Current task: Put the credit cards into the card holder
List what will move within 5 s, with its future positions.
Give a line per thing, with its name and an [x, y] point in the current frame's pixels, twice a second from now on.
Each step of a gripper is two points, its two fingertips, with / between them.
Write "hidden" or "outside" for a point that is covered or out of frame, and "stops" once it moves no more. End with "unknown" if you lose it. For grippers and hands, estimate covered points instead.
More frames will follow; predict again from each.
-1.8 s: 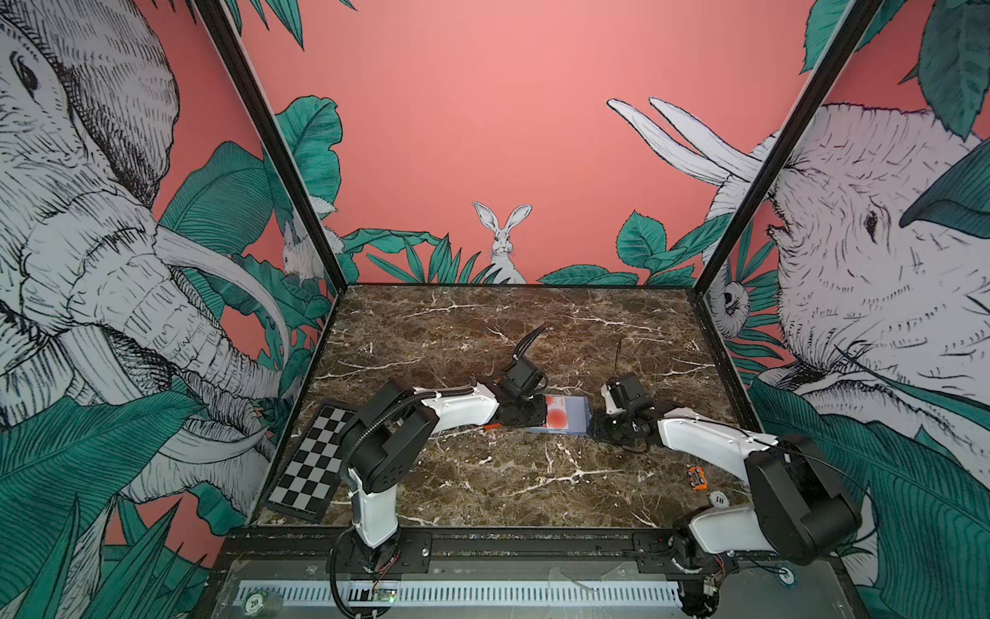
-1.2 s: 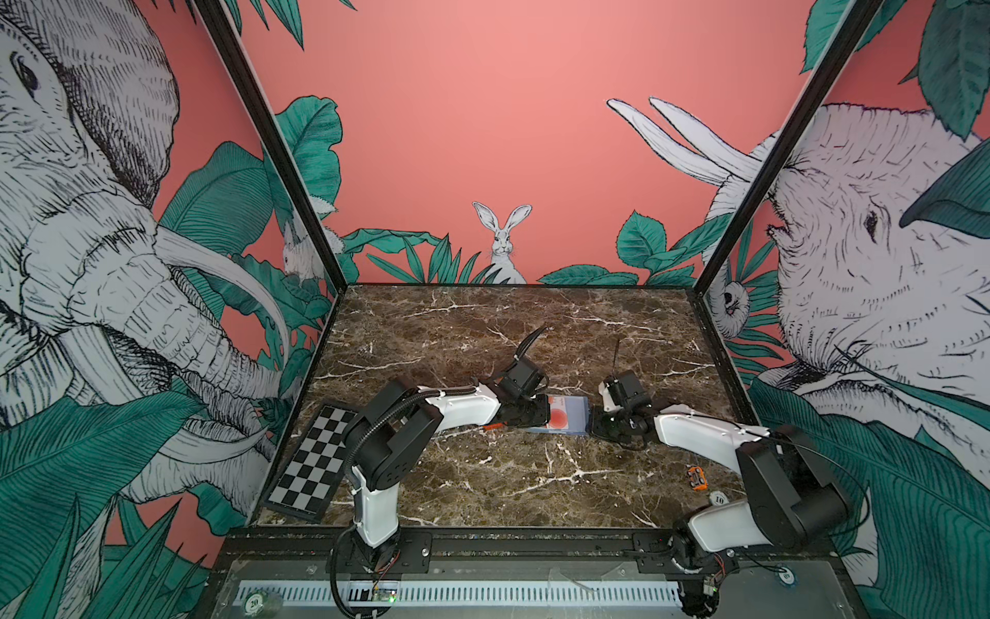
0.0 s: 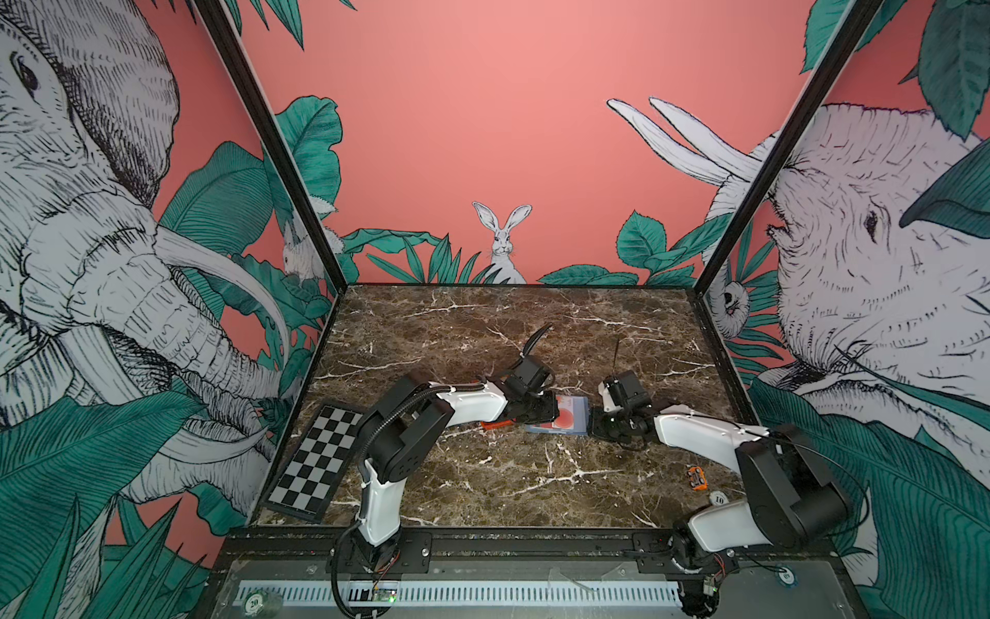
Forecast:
red and white credit card: [563, 413] [566, 414] [569, 414] [575, 418] [593, 439] [600, 448] stops
blue card holder: [558, 415] [558, 415] [558, 415] [563, 418] [580, 439] [585, 447] stops
left gripper: [558, 412]/[557, 418] [562, 412]/[560, 418] [566, 413]/[564, 418] [572, 416]/[571, 421] [589, 438]/[586, 443] [591, 440]/[587, 447] [565, 424]/[561, 433] [557, 434]/[554, 442] [554, 438]/[551, 445] [559, 439]/[556, 447] [564, 441]/[561, 449]
right gripper: [586, 426]/[588, 432] [587, 426]/[588, 432] [587, 426]/[589, 432] [592, 430]/[594, 436] [606, 445]/[607, 451] [620, 454]/[622, 460] [624, 454]/[625, 460] [615, 452]/[616, 458] stops

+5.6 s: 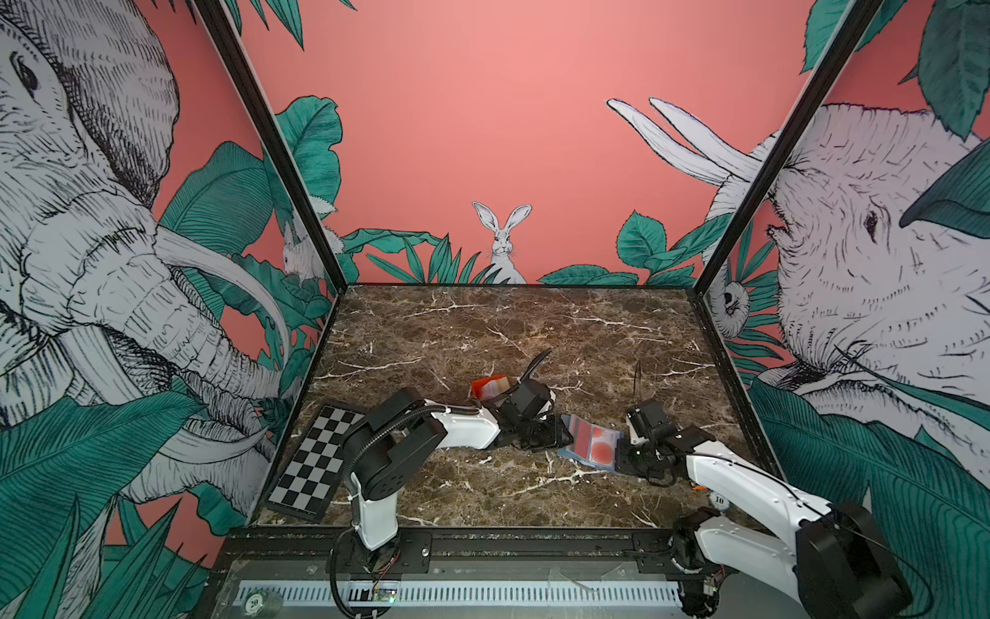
left gripper: [574, 438]/[571, 444] [589, 438]/[586, 444] [600, 443]/[597, 449] [612, 448]/[609, 454] [612, 450]/[609, 456] [609, 450]/[606, 456] [609, 450]/[606, 455] [608, 449]/[605, 454] [608, 449]/[605, 453] [608, 449]/[605, 453] [594, 434]/[591, 440]
right gripper: [616, 457]/[617, 463] [616, 457]/[617, 463] [616, 457]/[617, 463] [618, 455]/[620, 461] [616, 450]/[617, 456] [612, 443]/[613, 449] [608, 437]/[609, 443] [604, 431]/[606, 438] [612, 431]/[614, 438] stops

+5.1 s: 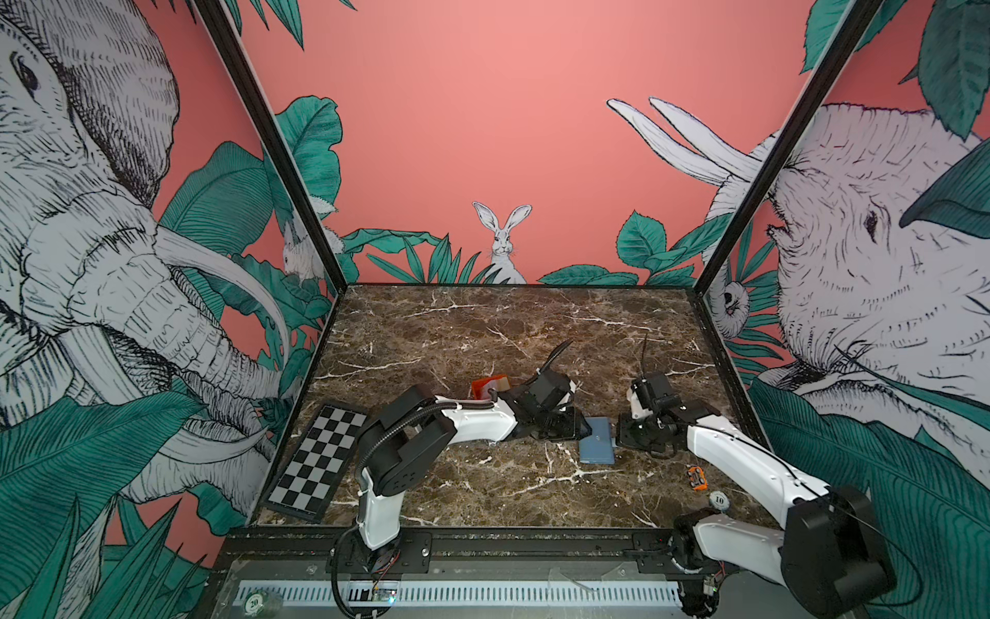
right gripper: [617, 433]/[619, 439] [614, 431]/[616, 438] [606, 429]/[608, 437] [598, 429]/[600, 438] [595, 429]/[596, 438] [594, 429]/[596, 438] [595, 432]/[596, 440] stops

